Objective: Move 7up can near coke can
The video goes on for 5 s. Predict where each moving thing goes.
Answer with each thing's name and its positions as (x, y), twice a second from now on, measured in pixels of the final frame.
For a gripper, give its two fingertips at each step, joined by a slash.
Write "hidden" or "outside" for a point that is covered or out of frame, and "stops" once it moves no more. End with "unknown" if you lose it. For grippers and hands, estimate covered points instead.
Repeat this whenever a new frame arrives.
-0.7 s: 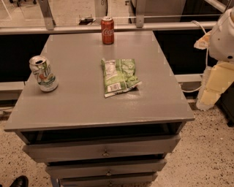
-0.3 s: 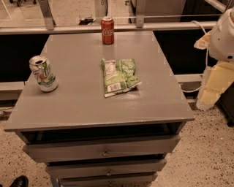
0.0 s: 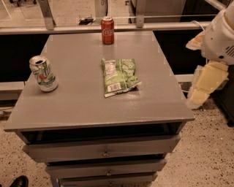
silver and green 7up can: (44, 74) (44, 74) (44, 74) (44, 74) (44, 74) (44, 74) (44, 74) (44, 74) (44, 74) (49, 69) (61, 58)
robot gripper: (192, 106)/(187, 46) (146, 94)/(151, 41) (120, 90)/(131, 39) (104, 90)/(119, 40) (86, 88)/(104, 41) (66, 85)/(87, 43) (47, 81)/(70, 45) (33, 86)/(55, 50) (25, 88)/(43, 56) (35, 71)/(46, 55) (48, 60)/(59, 45)

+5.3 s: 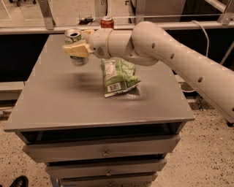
silver and green 7up can: (76, 47) (80, 46) (98, 37) (116, 29) (121, 30) (124, 31) (124, 31) (122, 31) (119, 31) (119, 32) (118, 33)
robot gripper: (64, 48)/(76, 33) (67, 46)/(79, 32) (86, 37)/(97, 23) (105, 29)/(115, 17) (112, 29)/(121, 18) (115, 30)/(123, 20) (115, 30)/(123, 20) (113, 29)/(121, 20) (110, 28)/(118, 20) (107, 33)/(123, 19) (107, 36)/(127, 18)

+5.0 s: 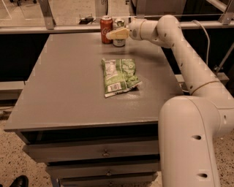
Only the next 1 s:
robot gripper: (107, 36)/(127, 18) (117, 34)/(140, 14) (130, 31)/(153, 8)

